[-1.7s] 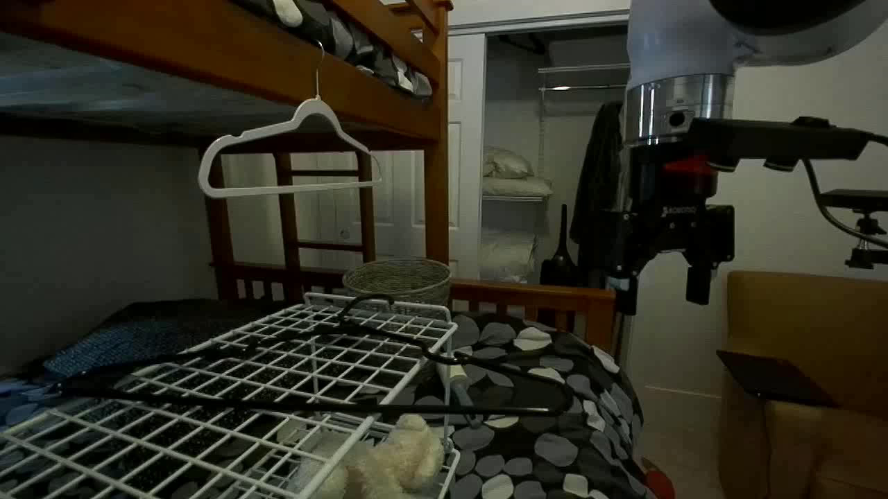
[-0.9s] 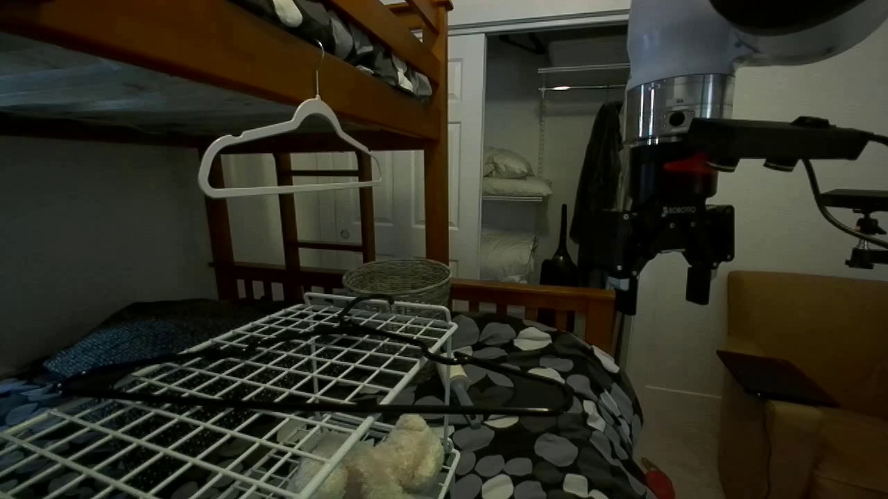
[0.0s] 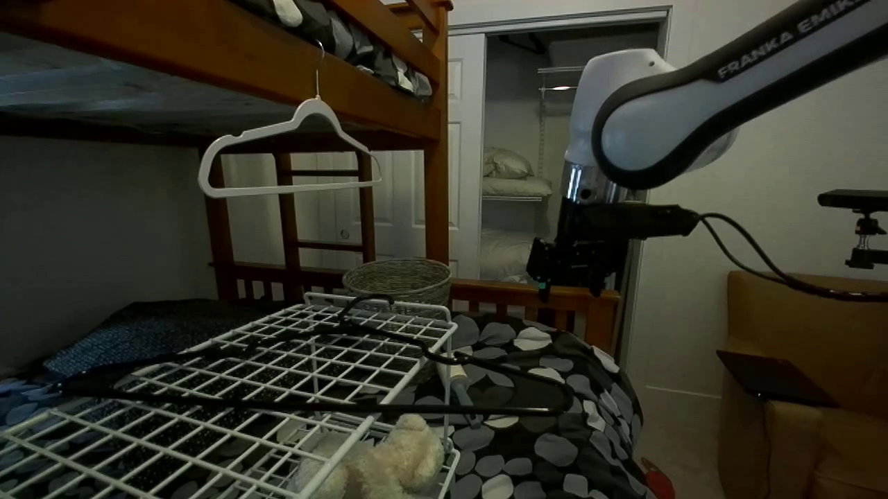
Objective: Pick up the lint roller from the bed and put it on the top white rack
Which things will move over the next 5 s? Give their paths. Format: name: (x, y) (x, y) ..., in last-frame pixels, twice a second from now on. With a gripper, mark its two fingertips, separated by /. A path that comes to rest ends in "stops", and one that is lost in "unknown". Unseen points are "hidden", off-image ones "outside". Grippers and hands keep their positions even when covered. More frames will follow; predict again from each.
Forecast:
gripper: (594, 293)/(547, 300) (562, 326)/(520, 333) (547, 340)/(507, 345) (545, 339)/(505, 344) (537, 339)/(497, 345) (511, 364)/(473, 369) (491, 384)/(454, 385) (482, 390)/(448, 390) (472, 395)/(449, 395) (465, 397)/(452, 397) (464, 397)/(454, 397)

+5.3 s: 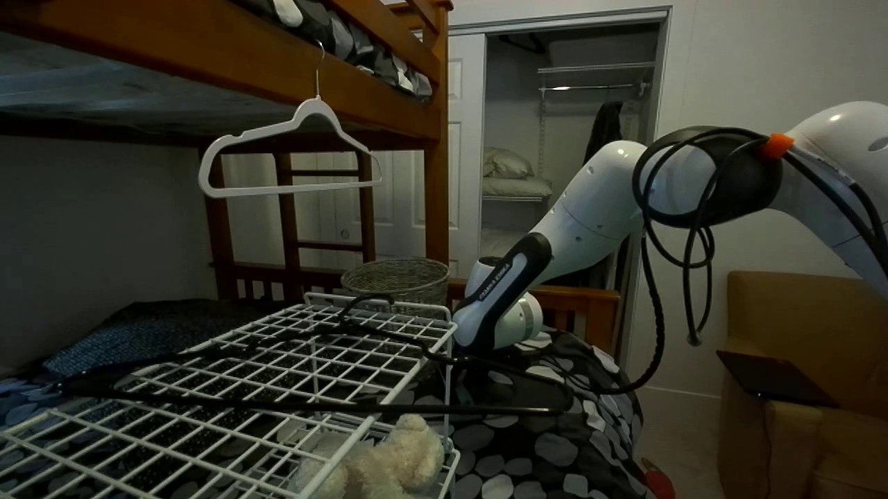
lint roller with blue handle: (458, 384) (459, 372) (463, 356) (468, 339) (470, 324) (465, 303) (432, 262) (413, 238) (413, 241) (412, 241) (393, 243)
gripper: (464, 390)/(454, 390) (465, 371)/(455, 370) (478, 355)/(468, 354) (483, 342)/(472, 341) (491, 329)/(479, 328) (477, 309)/(466, 310) (440, 263)/(430, 265) (426, 245)/(416, 246) (426, 246)/(416, 248) (426, 246)/(416, 248) (412, 244)/(401, 246)

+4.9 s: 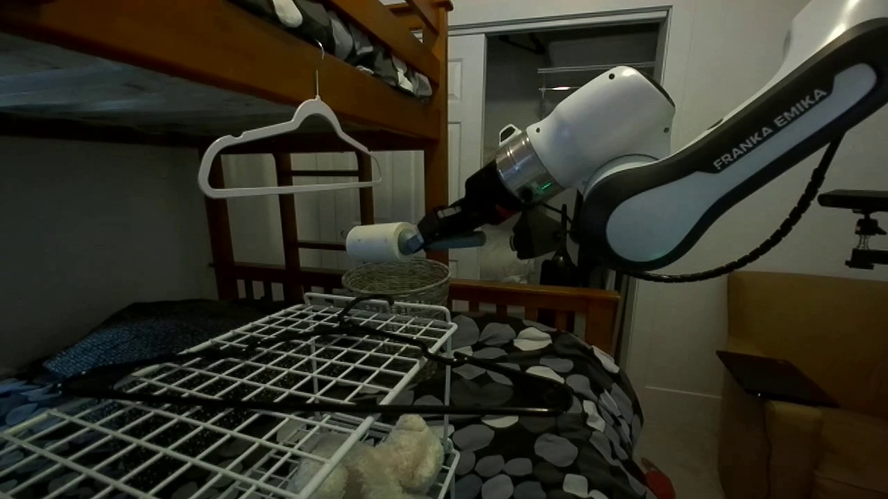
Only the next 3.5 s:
lint roller with blue handle: (408, 241) (351, 249) (294, 258) (293, 287) (292, 315) (293, 339) (294, 347) (294, 347)
gripper: (421, 247)/(411, 248) (382, 230)/(371, 232) (323, 260)/(309, 266) (307, 286)/(293, 295) (322, 317)/(311, 328) (335, 323)/(327, 333) (344, 303)/(330, 322) (392, 272)/(383, 293)

